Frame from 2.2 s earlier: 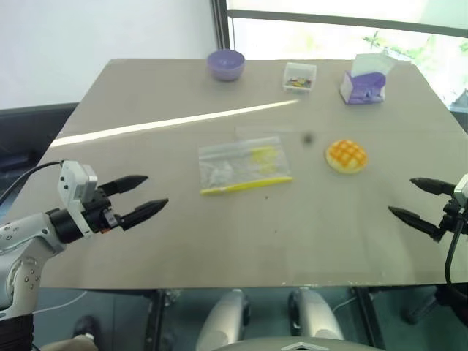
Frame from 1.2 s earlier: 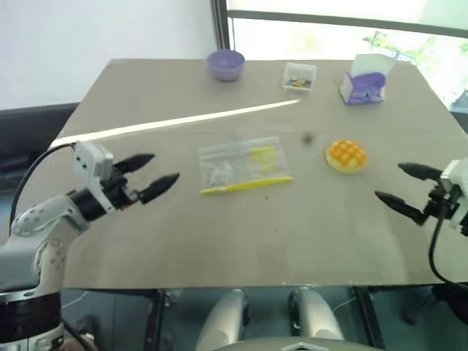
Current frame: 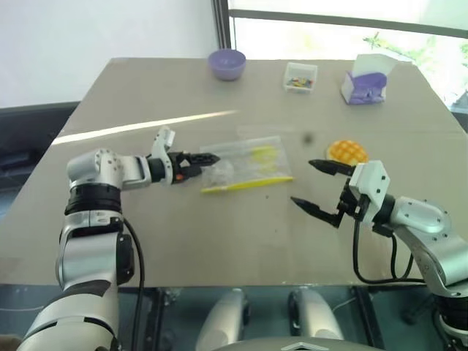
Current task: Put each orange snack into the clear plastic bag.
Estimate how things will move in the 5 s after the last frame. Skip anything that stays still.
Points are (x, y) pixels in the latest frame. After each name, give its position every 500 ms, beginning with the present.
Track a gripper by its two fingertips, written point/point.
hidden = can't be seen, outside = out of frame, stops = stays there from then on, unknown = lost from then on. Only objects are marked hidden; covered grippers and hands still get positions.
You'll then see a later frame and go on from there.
clear zip bag with yellow seal: (244, 165) (246, 165) (251, 165) (251, 159) (247, 146) (248, 141) (249, 142) (254, 146) (262, 144) (262, 143) (258, 144)
round orange bun snack: (347, 156) (347, 156) (346, 156) (344, 156) (344, 155) (340, 153) (335, 152) (332, 151) (336, 151) stops
left gripper: (204, 170)/(220, 159) (207, 171)/(223, 160) (215, 175)/(222, 170) (219, 167)/(221, 166) (220, 148)/(222, 146) (225, 142)/(228, 140) (227, 142)/(230, 141) (216, 160)/(219, 157) (215, 164)/(223, 174) (224, 156)/(235, 176) (231, 157)/(239, 171)
right gripper: (309, 162)/(290, 197) (329, 169)/(310, 203) (343, 167)/(323, 200) (333, 163)/(314, 196) (303, 155)/(289, 184) (285, 142)/(278, 163) (282, 140)/(280, 153) (287, 138)/(287, 143) (294, 135)/(295, 139) stops

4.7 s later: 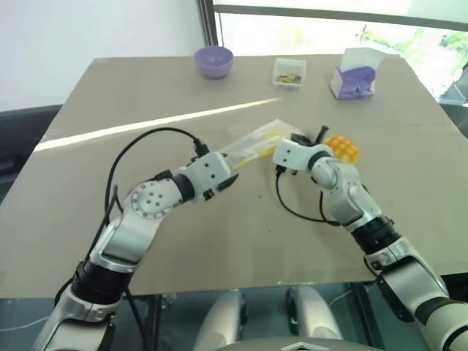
clear zip bag with yellow seal: (260, 144) (257, 145) (255, 145) (256, 139) (258, 140) (260, 142) (260, 144) (257, 150) (251, 153) (251, 150) (248, 143)
left gripper: (227, 155)/(238, 174) (233, 158)/(240, 169) (239, 160)/(242, 164) (231, 150)/(232, 152) (232, 149)/(233, 151) (236, 149)/(236, 151) (239, 153)/(240, 156) (243, 164)/(243, 167) (238, 171)/(238, 173) (234, 163)/(234, 165) (230, 154)/(231, 156)
right gripper: (291, 135)/(292, 140) (290, 136)/(291, 141) (290, 137)/(290, 142) (301, 143)/(293, 154) (270, 146)/(264, 152) (260, 145)/(258, 149) (264, 149)/(261, 153) (269, 157)/(267, 161) (271, 158)/(267, 170) (278, 141)/(266, 168) (302, 134)/(283, 160)

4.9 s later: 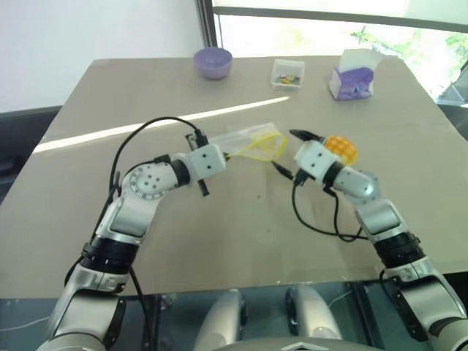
clear zip bag with yellow seal: (247, 143) (253, 140) (255, 141) (254, 137) (251, 140) (248, 143) (252, 147) (262, 155) (266, 152) (267, 149) (265, 153)
round orange bun snack: (337, 152) (337, 152) (336, 151) (312, 133) (296, 143) (281, 152) (271, 153) (264, 156) stops
left gripper: (230, 154)/(230, 156) (233, 151)/(233, 154) (233, 151)/(233, 153) (231, 145)/(233, 147) (239, 155)/(240, 158) (247, 166)/(247, 168) (252, 170)/(252, 173) (252, 167)/(252, 170) (243, 149)/(244, 152) (240, 143)/(241, 146) (234, 150)/(236, 153)
right gripper: (290, 131)/(272, 162) (350, 148)/(325, 156) (347, 149)/(332, 154) (327, 135)/(312, 140) (312, 142)/(298, 148) (297, 150)/(284, 157) (286, 151)/(273, 159) (285, 148)/(266, 160) (304, 152)/(293, 162) (305, 156)/(299, 164) (308, 154)/(302, 161)

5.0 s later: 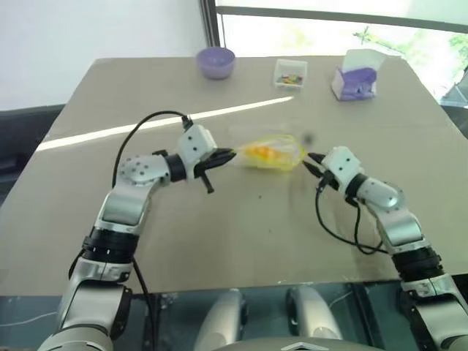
clear zip bag with yellow seal: (265, 153) (267, 158) (265, 159) (269, 153) (272, 156) (274, 159) (272, 157) (257, 129) (257, 135) (259, 135) (264, 129)
round orange bun snack: (263, 155) (264, 157) (265, 159) (267, 154) (269, 154) (270, 156) (271, 156) (257, 137) (257, 142) (259, 142) (264, 137)
left gripper: (234, 150)/(236, 153) (235, 153)/(238, 156) (236, 154)/(238, 156) (236, 150)/(238, 153) (237, 150)/(239, 153) (237, 151)/(240, 154) (237, 151)/(240, 154) (230, 101)/(234, 105) (233, 109)/(237, 113) (234, 111)/(237, 114) (231, 106)/(235, 109)
right gripper: (308, 154)/(302, 161) (310, 154)/(304, 159) (298, 159)/(292, 164) (304, 149)/(301, 153) (319, 153)/(312, 166) (316, 158)/(308, 174) (308, 162)/(306, 166) (343, 107)/(341, 110) (313, 140)/(303, 155) (306, 144)/(296, 159) (321, 118)/(315, 127)

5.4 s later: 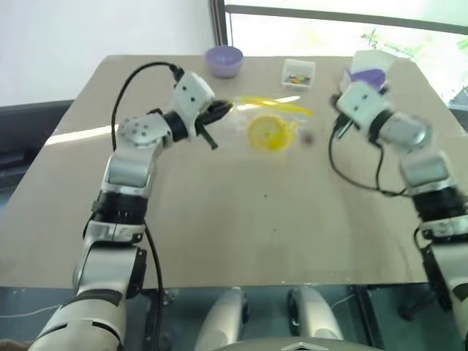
clear zip bag with yellow seal: (268, 124) (259, 127) (257, 132) (261, 133) (280, 139) (283, 154) (276, 163) stops
round orange bun snack: (268, 133) (254, 134) (252, 138) (260, 138) (284, 142) (290, 155) (284, 165) stops
left gripper: (230, 102)/(233, 105) (236, 100)/(240, 104) (237, 109)/(241, 113) (236, 112)/(240, 116) (247, 124)/(250, 128) (249, 149)/(251, 152) (247, 166)/(248, 169) stops
right gripper: (333, 97)/(331, 101) (318, 114)/(311, 123) (291, 142)/(283, 151) (297, 128)/(292, 132) (319, 130)/(316, 134) (327, 148)/(321, 162) (304, 151)/(293, 174) (272, 157)/(266, 173) (252, 165)/(252, 171) stops

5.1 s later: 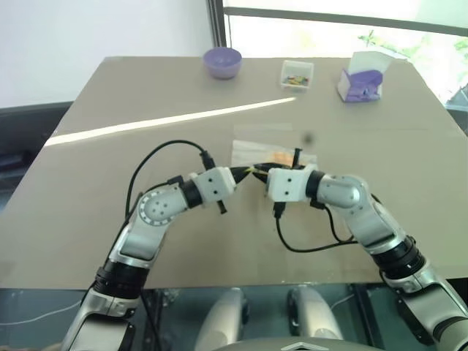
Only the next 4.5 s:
clear zip bag with yellow seal: (276, 163) (276, 163) (275, 163) (274, 161) (272, 159) (267, 159) (259, 159) (259, 160) (261, 155) (278, 108)
round orange bun snack: (284, 166) (284, 166) (284, 166) (284, 163) (282, 160) (276, 160) (266, 160) (267, 160) (269, 156) (284, 115)
left gripper: (250, 167)/(251, 170) (250, 167)/(251, 170) (249, 168)/(250, 171) (246, 168)/(246, 171) (243, 166)/(244, 170) (236, 162)/(237, 166) (226, 156)/(227, 159) (228, 156)/(230, 159) (231, 155)/(233, 158) (242, 89)/(244, 93)
right gripper: (253, 165)/(252, 172) (254, 166)/(253, 171) (263, 168)/(262, 172) (286, 168)/(285, 172) (304, 166)/(303, 170) (307, 166)/(304, 177) (305, 167)/(298, 189) (292, 178)/(288, 192) (297, 169)/(295, 175) (325, 92)/(323, 98)

